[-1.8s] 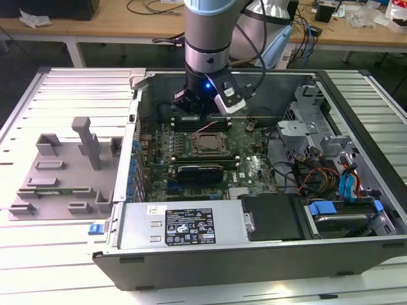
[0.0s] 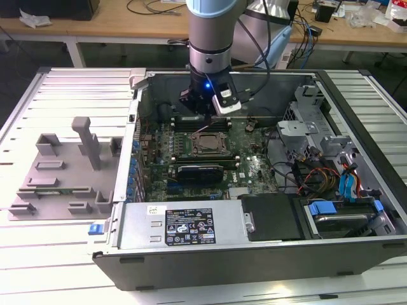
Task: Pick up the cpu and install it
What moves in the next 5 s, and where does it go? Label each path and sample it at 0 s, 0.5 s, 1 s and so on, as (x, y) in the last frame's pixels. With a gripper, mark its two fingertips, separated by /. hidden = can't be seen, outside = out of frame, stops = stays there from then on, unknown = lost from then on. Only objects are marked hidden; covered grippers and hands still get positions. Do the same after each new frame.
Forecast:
gripper: (208, 124)/(208, 124) (207, 126)/(207, 126) (208, 127)/(208, 127) (208, 127)/(208, 127) (209, 129)/(209, 129) (209, 130)/(209, 130) (210, 132)/(210, 132) stops

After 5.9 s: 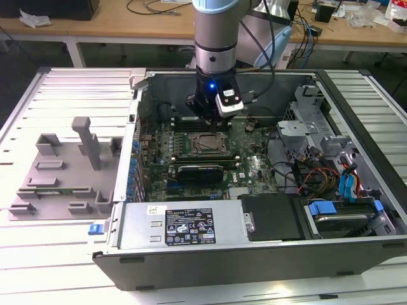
gripper: (214, 132)/(214, 132) (214, 135)/(214, 135) (213, 136)/(213, 136) (213, 136)/(213, 136) (212, 138)/(212, 138) stops

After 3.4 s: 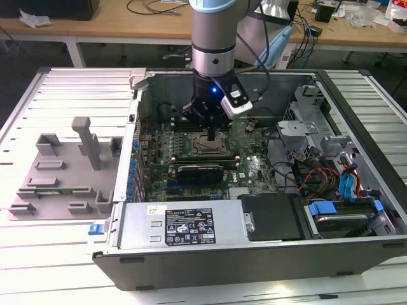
gripper: (212, 139)/(211, 139) (212, 139)/(211, 139) (212, 139)/(211, 139) (212, 139)/(211, 139) (212, 138)/(211, 138) (212, 131)/(212, 131) (213, 130)/(212, 130) (213, 131)/(212, 131) (213, 132)/(213, 132) (213, 134)/(213, 134) (213, 136)/(213, 136)

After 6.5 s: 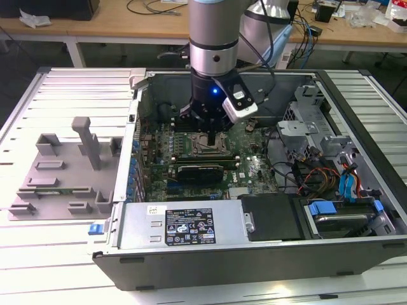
gripper: (212, 144)/(212, 144) (211, 147)/(210, 147) (207, 149)/(206, 149) (204, 151)/(204, 151) (203, 152)/(203, 152) (203, 153)/(202, 153) (202, 155)/(202, 155) (200, 156)/(200, 156) (200, 156)/(199, 156) (197, 155)/(197, 155) (195, 154)/(194, 154)

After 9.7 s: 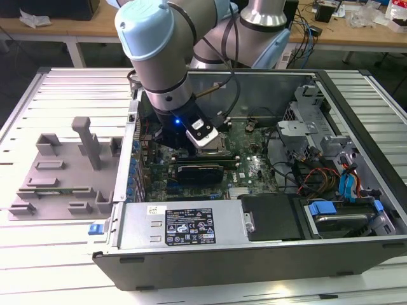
gripper: (194, 154)/(193, 154) (193, 154)/(193, 154) (194, 153)/(193, 153) (194, 146)/(194, 146) (195, 141)/(195, 141) (196, 135)/(195, 135) (189, 137)/(188, 137) (188, 137)/(188, 137) (194, 138)/(194, 138) (201, 138)/(201, 138) (203, 144)/(203, 144)

